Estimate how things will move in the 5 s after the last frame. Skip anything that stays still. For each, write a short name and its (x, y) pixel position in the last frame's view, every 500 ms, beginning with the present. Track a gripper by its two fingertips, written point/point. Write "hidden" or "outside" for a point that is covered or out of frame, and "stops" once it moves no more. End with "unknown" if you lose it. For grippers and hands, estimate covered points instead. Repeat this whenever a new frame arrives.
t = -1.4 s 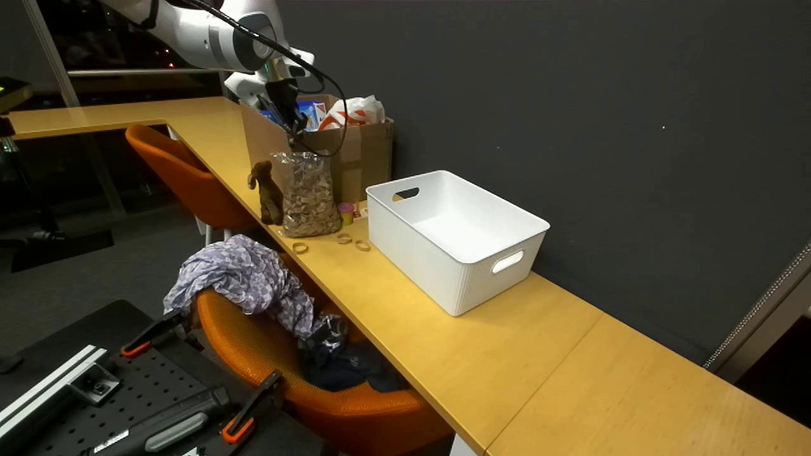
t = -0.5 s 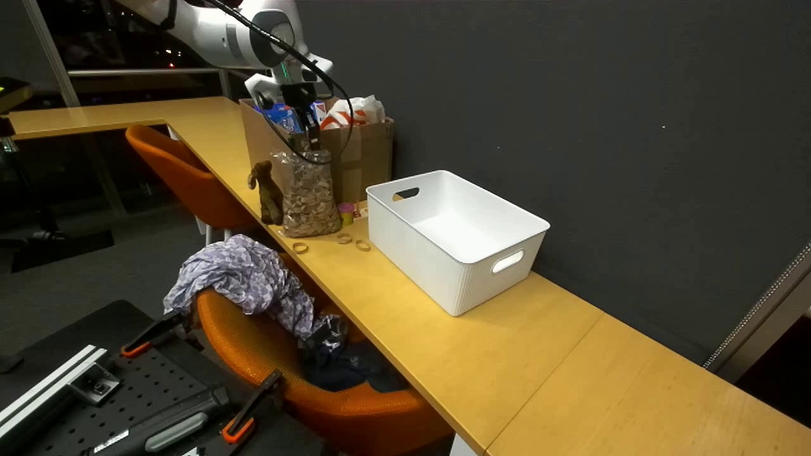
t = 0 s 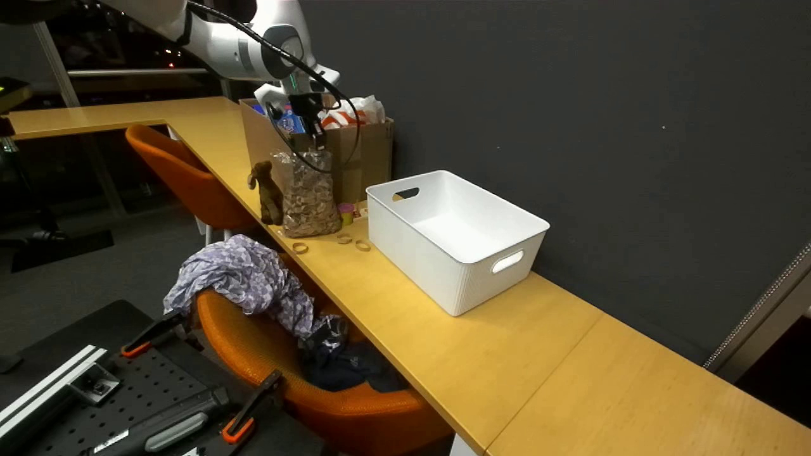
gripper: (322, 155)/(322, 155) (310, 156)/(309, 155) (318, 150)/(311, 142) (338, 128)/(327, 115) (364, 190)/(353, 175) (347, 227)/(333, 211) (352, 242)/(336, 228) (359, 238)/(341, 225) (363, 241)/(345, 229) (362, 245)/(346, 234) (354, 241)/(348, 236)

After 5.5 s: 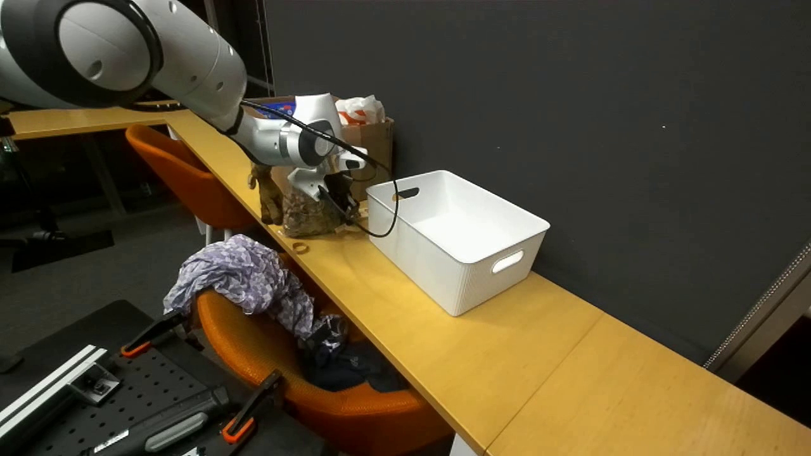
tan rubber ring: (355, 228) (342, 195) (328, 155) (311, 145) (306, 148) (308, 152) hidden hidden hidden hidden hidden
tan rubber ring: (343, 228) (331, 195) (316, 156) (300, 146) (295, 149) (297, 153) hidden hidden hidden hidden hidden
gripper: (350, 224)/(349, 223) (340, 195)/(340, 195) (325, 149)/(325, 149) (307, 138)/(306, 137) (304, 148)/(303, 147) (306, 148)/(306, 148) (312, 143)/(302, 138) (314, 140)/(302, 130) (294, 173)/(288, 164) (299, 209)/(292, 197) (307, 229)/(293, 214)

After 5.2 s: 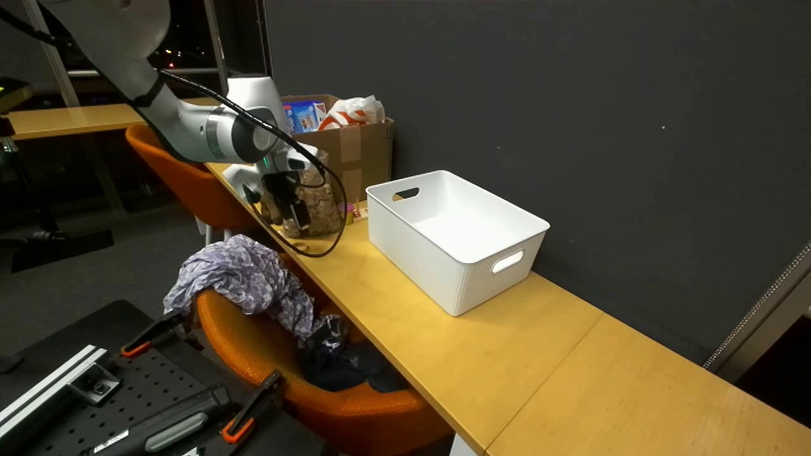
tan rubber ring: (300, 248) (300, 248) (300, 248) (300, 248) (301, 249) (301, 249) (305, 252) (303, 246) (300, 216) (300, 192) (301, 170)
gripper: (305, 234)/(289, 218) (304, 250)/(285, 233) (310, 255)/(289, 239) (311, 259)/(290, 243) (310, 256)/(289, 241) (312, 256)/(295, 244) (310, 253)/(304, 249) (304, 245)/(304, 245) (302, 219)/(301, 219) (306, 181)/(306, 180) (318, 148)/(318, 148)

